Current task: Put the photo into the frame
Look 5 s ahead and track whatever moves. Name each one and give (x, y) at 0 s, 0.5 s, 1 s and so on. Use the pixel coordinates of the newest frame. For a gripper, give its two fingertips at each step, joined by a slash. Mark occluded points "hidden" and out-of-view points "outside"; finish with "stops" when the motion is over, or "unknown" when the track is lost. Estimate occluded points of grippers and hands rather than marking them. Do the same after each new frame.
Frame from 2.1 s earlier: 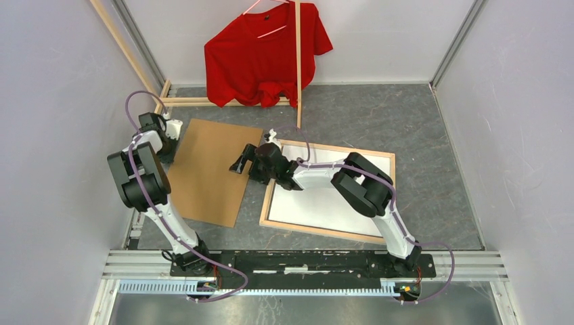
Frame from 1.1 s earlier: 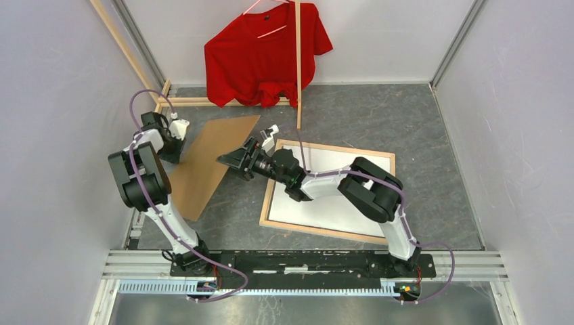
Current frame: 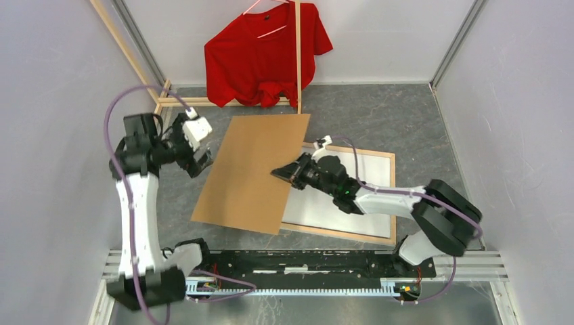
brown backing board: (253, 170) (268, 150) (275, 139) (265, 136) (255, 132) (255, 124) (256, 130) (256, 139) (255, 142) (255, 119) (299, 103)
robot's left gripper: (196, 137)/(212, 160) (212, 161)/(217, 191) (221, 156)/(222, 181) (224, 156)/(223, 176) (219, 149)/(219, 149) (213, 136)/(213, 136) (219, 149)/(219, 149) (220, 150)/(220, 150) (221, 152)/(221, 152) (205, 111)/(223, 143) (201, 104)/(221, 127)
robot's right gripper: (273, 171)/(273, 171) (299, 143)/(299, 143) (293, 149)/(293, 149) (284, 146)/(284, 146) (270, 142)/(273, 154) (302, 146)/(318, 125) (304, 141)/(307, 112) (300, 149)/(299, 125) (284, 145)/(283, 141) (288, 140)/(288, 140) (325, 97)/(325, 97)

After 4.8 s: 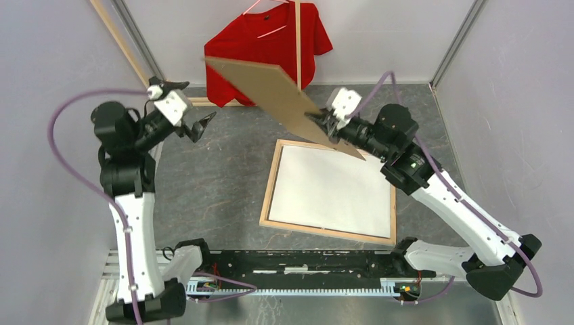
brown backing board: (283, 101) (334, 107) (357, 117) (367, 104) (359, 106) (354, 110) (341, 132) (328, 154) (315, 161) (300, 162) (291, 167)
wooden picture frame with white sheet: (332, 190) (332, 190) (332, 190) (334, 193) (324, 190) (300, 189) (296, 191) stops
robot's left gripper: (190, 83)/(215, 111) (245, 155)/(256, 174) (265, 177)/(273, 190) (272, 181)/(276, 185) (263, 173)/(267, 177) (241, 160)/(244, 164) (241, 152)/(243, 156) (251, 139)/(255, 151) (228, 107)/(239, 126) (222, 136)/(234, 152) (220, 135)/(233, 150)
robot's right gripper: (307, 110)/(307, 110) (352, 105)/(352, 105) (373, 111)/(373, 111) (388, 99)/(388, 99) (381, 99)/(381, 99) (377, 103)/(377, 103) (368, 120)/(368, 120) (350, 139)/(350, 139) (337, 142)/(337, 142) (318, 145)/(318, 145) (314, 150)/(314, 150)

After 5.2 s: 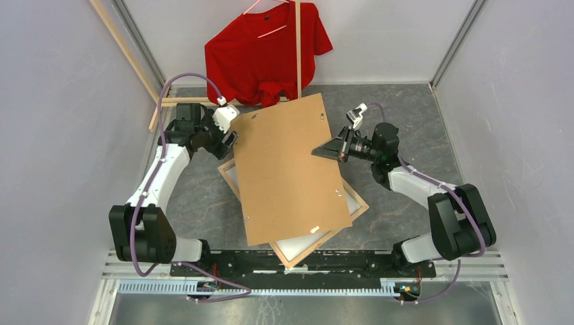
brown backing board: (289, 170) (288, 179) (286, 178) (283, 174) (281, 176) (280, 163) (282, 157) (283, 156) (290, 166) (305, 172) (309, 177)
robot's left gripper: (218, 134)/(232, 148) (212, 131)/(227, 144) (212, 132)/(227, 145) (214, 133)/(229, 146) (212, 134)/(226, 148) (229, 142)/(240, 157) (208, 149)/(221, 163) (216, 173)/(226, 189) (216, 178)/(224, 196) (208, 166)/(218, 182) (209, 164)/(218, 180)
robot's right gripper: (313, 152)/(313, 152) (311, 160)/(311, 160) (310, 161)/(310, 161) (308, 154)/(308, 154) (306, 155)/(306, 155) (306, 153)/(306, 153) (313, 146)/(313, 146) (313, 145)/(313, 145) (314, 147)/(314, 147) (323, 151)/(323, 151) (325, 150)/(325, 150)

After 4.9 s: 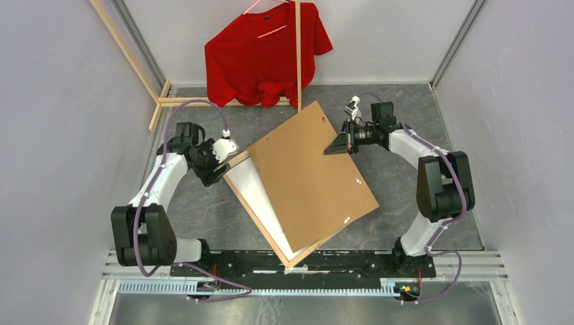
brown backing board: (309, 177) (309, 177) (301, 186) (297, 187) (294, 188) (294, 191) (294, 193) stops
robot's left gripper: (208, 164)/(218, 180) (209, 169)/(218, 184) (207, 162)/(217, 176) (208, 160)/(218, 174) (207, 159)/(218, 173) (207, 160)/(218, 173) (208, 159)/(218, 173) (208, 159)/(218, 173) (208, 160)/(219, 173) (209, 162)/(220, 174) (214, 155)/(224, 168)
robot's right gripper: (325, 152)/(325, 152) (324, 151)/(324, 151) (316, 160)/(316, 160) (311, 160)/(311, 160) (305, 160)/(305, 160) (303, 163)/(306, 163) (304, 175)/(321, 171) (307, 171)/(326, 162) (310, 159)/(328, 151) (322, 169)/(338, 169) (323, 197)/(336, 197)

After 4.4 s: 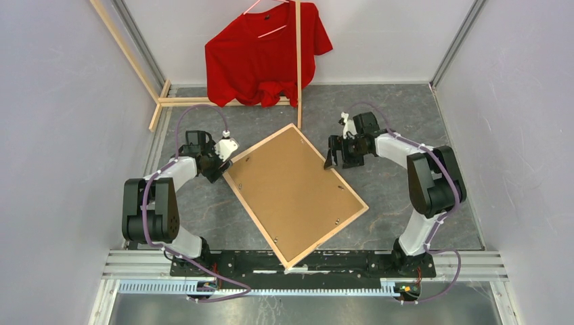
robot's left gripper: (209, 162)/(219, 175) (211, 157)/(221, 169) (232, 154)/(240, 168) (236, 156)/(244, 169) (231, 172)/(239, 184) (243, 174)/(249, 185) (245, 173)/(250, 185) (246, 173)/(251, 185) (246, 173)/(251, 185) (246, 179)/(250, 190) (244, 198)/(247, 207)
robot's right gripper: (325, 167)/(342, 167) (323, 193)/(336, 193) (325, 209)/(339, 210) (339, 178)/(354, 180) (341, 179)/(351, 178) (345, 187)/(350, 187) (342, 190)/(347, 190) (339, 192)/(343, 192) (338, 189)/(343, 190) (319, 184)/(330, 183) (288, 216)/(294, 212)

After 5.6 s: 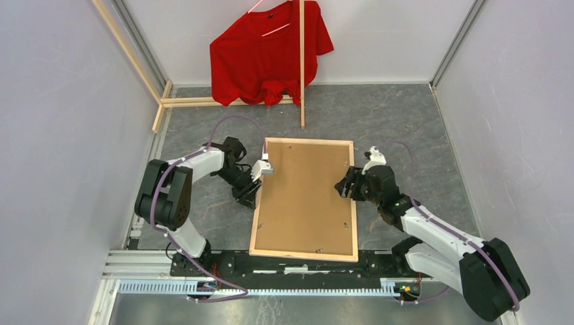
brown backing board: (307, 198) (317, 190) stops
wooden picture frame with white sheet: (307, 198) (317, 190) stops
robot's left gripper: (254, 203)/(255, 208) (268, 188)/(269, 192) (265, 194)/(267, 198) (265, 196)/(266, 199) (265, 197)/(266, 199) (265, 197)/(266, 199) (265, 197)/(266, 198) (264, 170)/(266, 172) (271, 172)/(272, 174) stops
robot's right gripper: (335, 186)/(349, 187) (325, 199)/(338, 198) (281, 217)/(293, 212) (268, 218)/(279, 214) (264, 219)/(274, 216) (262, 218)/(272, 215) (261, 218)/(270, 214) (279, 182)/(290, 179) (276, 164)/(287, 163) (274, 158)/(283, 158) (272, 156)/(282, 156)

